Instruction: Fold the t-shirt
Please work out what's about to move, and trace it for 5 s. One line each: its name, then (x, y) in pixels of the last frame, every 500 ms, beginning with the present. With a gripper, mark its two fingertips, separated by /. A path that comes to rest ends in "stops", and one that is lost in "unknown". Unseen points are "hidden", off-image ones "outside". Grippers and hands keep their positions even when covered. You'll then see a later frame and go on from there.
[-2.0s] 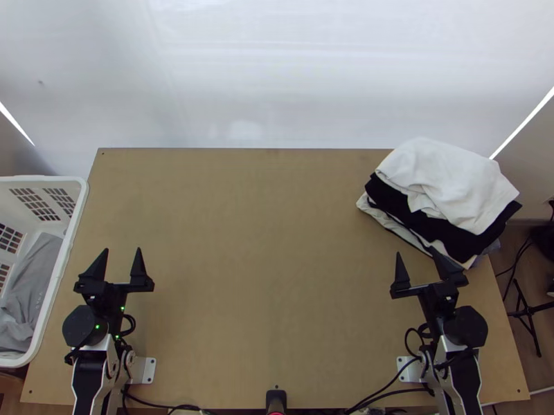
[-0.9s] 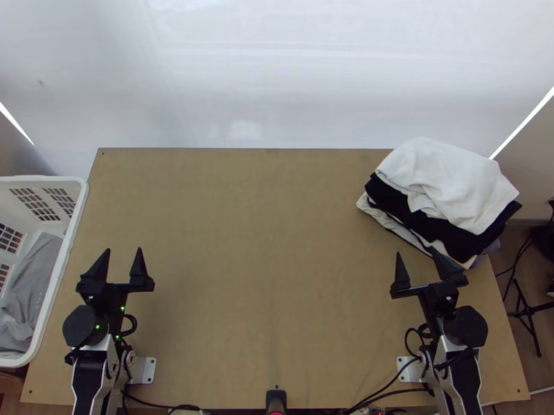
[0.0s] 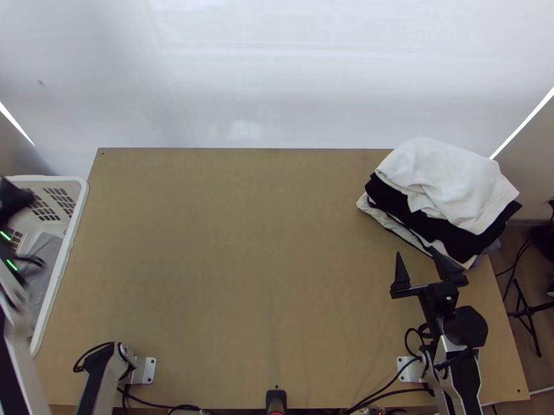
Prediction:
gray t-shirt: (21, 301) (21, 301) (21, 301) (21, 301) (21, 301) (21, 301) (21, 291) (21, 267) (51, 220) (93, 226) (141, 239)
robot's left gripper: outside/(11, 176) outside outside outside/(3, 305) outside/(17, 310) outside/(19, 324) outside outside (22, 162)/(22, 162) (168, 201)/(168, 201) (246, 238)/(246, 238)

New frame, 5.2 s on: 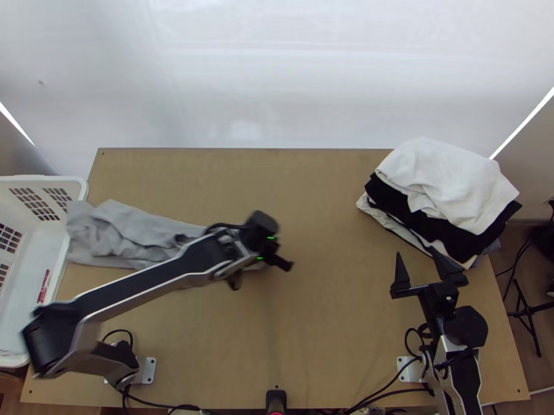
gray t-shirt: (160, 243) (217, 250) stops
robot's left gripper: (274, 242)/(275, 242) (325, 234)/(337, 241) (278, 176)/(312, 188) (117, 169)/(156, 172) (58, 235)/(97, 228) (75, 257)/(110, 247) (88, 256)/(120, 245) (82, 257)/(114, 245) (80, 263)/(112, 251) (78, 263)/(111, 251) (74, 263)/(107, 250)
robot's right gripper: (394, 253)/(429, 246) (394, 253)/(429, 246) (394, 253)/(429, 246) (394, 253)/(429, 246) (391, 253)/(424, 247) (385, 232)/(420, 219) (287, 208)/(315, 180) (205, 230)/(220, 197) (180, 248)/(191, 222) (181, 251)/(188, 232) (181, 250)/(188, 232)

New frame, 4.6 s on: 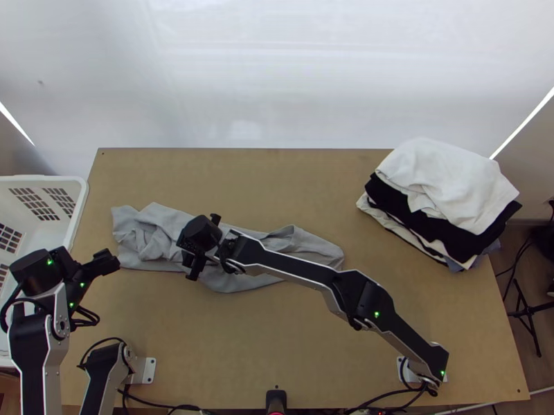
gray t-shirt: (222, 250) (222, 250) (222, 249) (224, 248) (230, 244) (233, 242) (237, 241) (239, 240) (239, 240) (241, 242) (245, 245)
robot's left gripper: (77, 263)/(110, 250) (73, 263)/(107, 250) (73, 262)/(106, 250) (74, 261)/(108, 249) (86, 259)/(118, 248) (100, 251)/(132, 242) (116, 228)/(146, 220) (132, 205)/(160, 198) (142, 197)/(164, 194) (148, 196)/(148, 196) (148, 266)/(148, 266)
robot's right gripper: (181, 251)/(189, 233) (180, 249)/(188, 232) (186, 239)/(189, 232) (197, 217)/(197, 217) (258, 178)/(259, 177) (320, 174)/(321, 174) (334, 191)/(335, 191) (344, 216)/(345, 216) (341, 212)/(342, 212) (342, 210)/(342, 210) (345, 205)/(346, 205)

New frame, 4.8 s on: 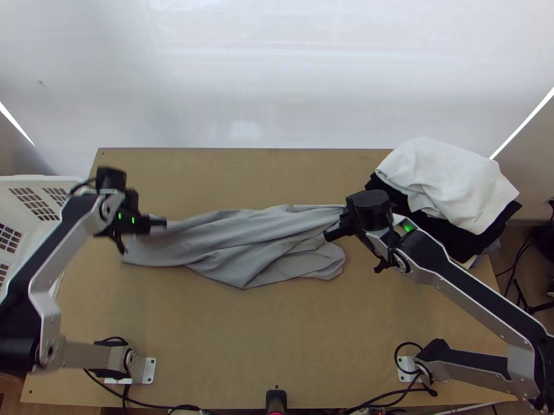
gray t-shirt: (244, 245) (246, 246) (248, 247) (248, 247) (248, 247) (248, 247) (249, 246) (258, 237) (275, 182) (288, 176) (298, 243)
robot's left gripper: (147, 231)/(147, 231) (144, 277)/(151, 279) (132, 275)/(160, 278) (140, 280)/(165, 273) (137, 283)/(162, 276) (142, 284)/(165, 277) (154, 270)/(154, 270) (134, 239)/(134, 239) (101, 158)/(101, 158) (21, 89)/(21, 89) outside
robot's right gripper: (344, 208)/(345, 208) (346, 203)/(347, 203) (345, 203)/(346, 203) (344, 203)/(344, 202) (343, 202)/(344, 201) (343, 201)/(344, 201) (345, 199)/(346, 199) (361, 178)/(362, 178) (394, 109)/(395, 109) (523, 36)/(524, 36) outside

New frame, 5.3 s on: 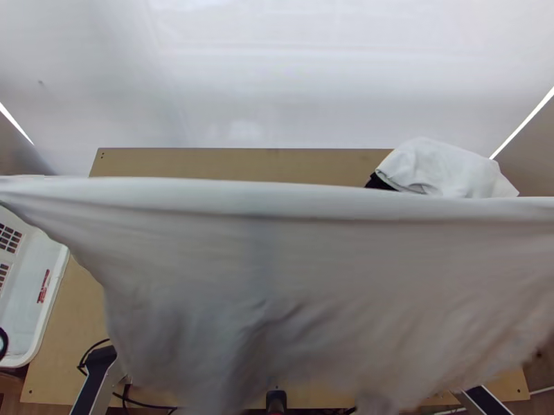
gray t-shirt: (297, 284) (286, 295) (281, 301) (274, 291) (267, 274) (262, 256) (258, 242) stops
robot's left gripper: outside (95, 215)/(95, 215) (136, 212)/(136, 212) (150, 189)/(150, 189) (141, 175)/(141, 175) (143, 159)/(143, 159) (126, 151)/(147, 138) (114, 159)/(139, 146) (122, 172)/(149, 161) (121, 183)/(149, 171) (121, 183)/(149, 172)
robot's right gripper: outside (438, 192)/(439, 192) (376, 196)/(377, 196) (344, 176)/(345, 176) (342, 156)/(342, 156) (343, 131)/(344, 131) (334, 127)/(364, 130) (356, 216)/(391, 218) (365, 268)/(390, 271) (368, 279)/(384, 281) (364, 281)/(379, 282)

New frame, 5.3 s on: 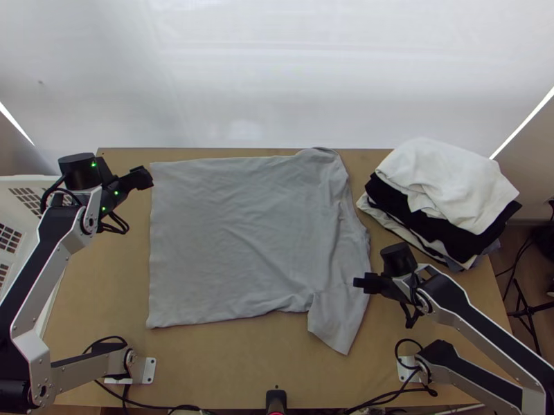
robot's left gripper: (121, 183)/(149, 172) (121, 207)/(152, 203) (118, 217)/(149, 213) (121, 259)/(152, 264) (126, 304)/(154, 313) (131, 319)/(159, 327) (140, 323)/(160, 331) (147, 325)/(157, 329) (154, 314)/(154, 314) (152, 303)/(152, 303) (151, 289)/(151, 289)
robot's right gripper: (363, 282)/(376, 283) (358, 281)/(379, 283) (365, 281)/(370, 281) (368, 280)/(369, 280) (369, 280)/(370, 280) (369, 280)/(370, 280) (370, 280)/(370, 280) (370, 280)/(370, 280) (372, 278)/(373, 278) (377, 269)/(378, 269) (378, 261)/(379, 261)

